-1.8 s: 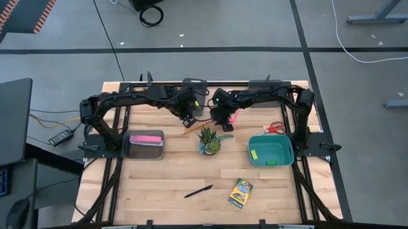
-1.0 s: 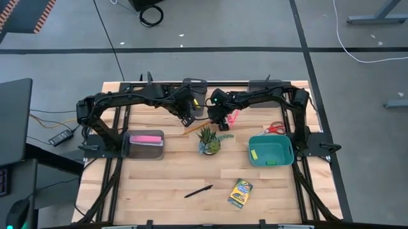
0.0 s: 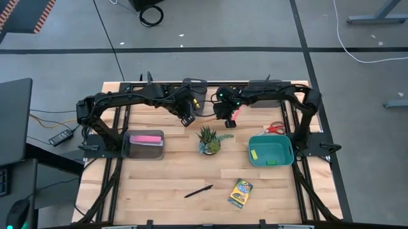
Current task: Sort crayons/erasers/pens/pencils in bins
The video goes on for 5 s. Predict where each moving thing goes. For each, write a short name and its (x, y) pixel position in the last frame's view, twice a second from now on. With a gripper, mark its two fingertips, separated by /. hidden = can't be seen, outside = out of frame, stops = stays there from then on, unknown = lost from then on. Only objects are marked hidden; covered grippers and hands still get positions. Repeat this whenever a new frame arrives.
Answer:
orange pencil: (207, 122) hidden hidden (258, 81) hidden hidden hidden hidden hidden hidden hidden
robot's left gripper: (186, 112)/(186, 112) (185, 102)/(186, 103) (184, 83)/(185, 83) (185, 75)/(185, 75) (183, 71)/(184, 71) (183, 71)/(184, 72) (182, 73)/(183, 73) (180, 76)/(180, 77) (179, 78)/(179, 78) (179, 79)/(179, 79) (166, 80)/(168, 81)
robot's right gripper: (217, 119)/(217, 117) (240, 107)/(240, 106) (262, 91)/(263, 91) (262, 98)/(264, 98) (263, 96)/(264, 97) (259, 95)/(261, 97) (261, 91)/(262, 93) (260, 93)/(261, 95) (262, 91)/(263, 93) (253, 87)/(255, 88) (240, 103)/(245, 104)

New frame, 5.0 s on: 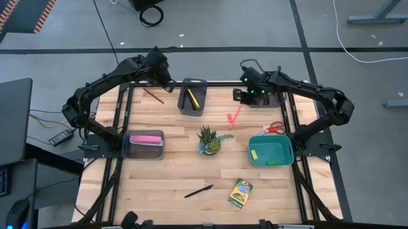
robot's left gripper: (166, 80)/(168, 81) (162, 81)/(167, 83) (159, 93)/(165, 94) (164, 96)/(170, 98) (167, 80)/(173, 83) (169, 83)/(174, 87) (170, 86)/(175, 91) (170, 86)/(174, 91) (169, 86)/(173, 92) (168, 87)/(172, 93) (166, 89)/(170, 94)
robot's right gripper: (240, 103)/(245, 104) (235, 118)/(243, 118) (229, 120)/(236, 120) (233, 122)/(239, 122) (232, 123)/(238, 123) (236, 124)/(241, 124) (232, 133)/(237, 134) (226, 128)/(231, 129) (229, 125)/(234, 126) stops

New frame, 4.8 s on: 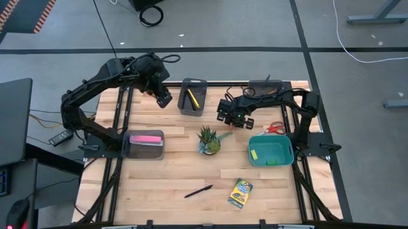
pink pencil: (235, 117) (235, 117) (235, 117) hidden hidden hidden (267, 94) (268, 95) (268, 97) (268, 98) hidden
robot's left gripper: (166, 89)/(170, 94) (166, 89)/(170, 94) (169, 87)/(173, 92) (168, 87)/(173, 92) (170, 85)/(175, 90) (170, 86)/(174, 91) (169, 87)/(173, 92) (169, 86)/(174, 91) (169, 87)/(174, 91) (163, 81)/(168, 86) (156, 74)/(160, 77)
robot's right gripper: (230, 125)/(235, 126) (234, 126)/(236, 127) (235, 128)/(236, 128) (232, 125)/(233, 125) (235, 112)/(237, 112) (248, 101)/(249, 102) (258, 96)/(258, 97) (260, 96)/(261, 98) (258, 96)/(260, 99) (247, 88)/(251, 91) (236, 100)/(240, 100)

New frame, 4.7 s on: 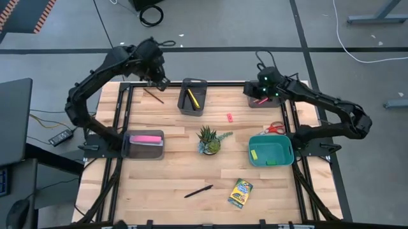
robot's left gripper: (158, 76)/(162, 80) (159, 78)/(162, 80) (163, 94)/(166, 97) (164, 99)/(165, 101) (175, 95)/(176, 97) (175, 106)/(176, 108) (190, 128)/(191, 130) (192, 165)/(192, 166) (200, 185)/(202, 189) (202, 202)/(204, 211) (205, 187)/(207, 196)
robot's right gripper: (243, 92)/(247, 94) (233, 106)/(236, 105) (234, 107)/(237, 106) (239, 107)/(242, 105) (240, 105)/(244, 105) (229, 128)/(231, 125) (238, 166)/(238, 162) (239, 166)/(240, 162) (236, 191)/(234, 182) (239, 198)/(238, 188) (235, 201)/(235, 192)

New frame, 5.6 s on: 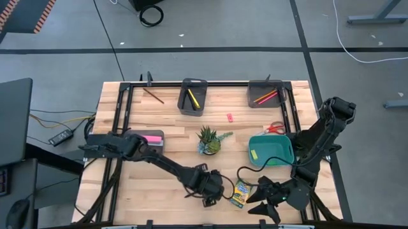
robot's left gripper: (209, 183)/(211, 190) (207, 185)/(209, 191) (208, 190)/(208, 191) (213, 185)/(213, 185) (205, 178)/(205, 180) (187, 198)/(186, 203) (179, 206)/(179, 208) (172, 207)/(173, 207) (176, 201)/(177, 203) (178, 201)/(179, 202) (179, 201)/(180, 202)
robot's right gripper: (248, 213)/(246, 202) (249, 214)/(247, 204) (247, 211)/(245, 201) (245, 202)/(246, 193) (244, 198)/(246, 190) (244, 204)/(242, 193) (222, 195)/(220, 183) (216, 196)/(213, 185) (212, 196)/(210, 187) (210, 194)/(208, 187) (209, 191)/(208, 188)

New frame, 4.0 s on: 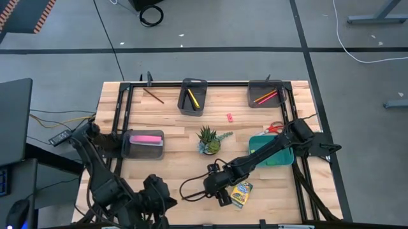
black pen: (197, 194) (196, 193) (195, 191) (194, 190) (194, 187) (193, 186) (194, 187) stops
robot's right gripper: (213, 196)/(210, 187) (210, 194)/(208, 187) (209, 191)/(208, 188) (208, 188)/(208, 187) (209, 187)/(209, 186) (202, 186)/(201, 180) (205, 184)/(204, 176) (204, 185)/(203, 176) (204, 189)/(202, 181) stops

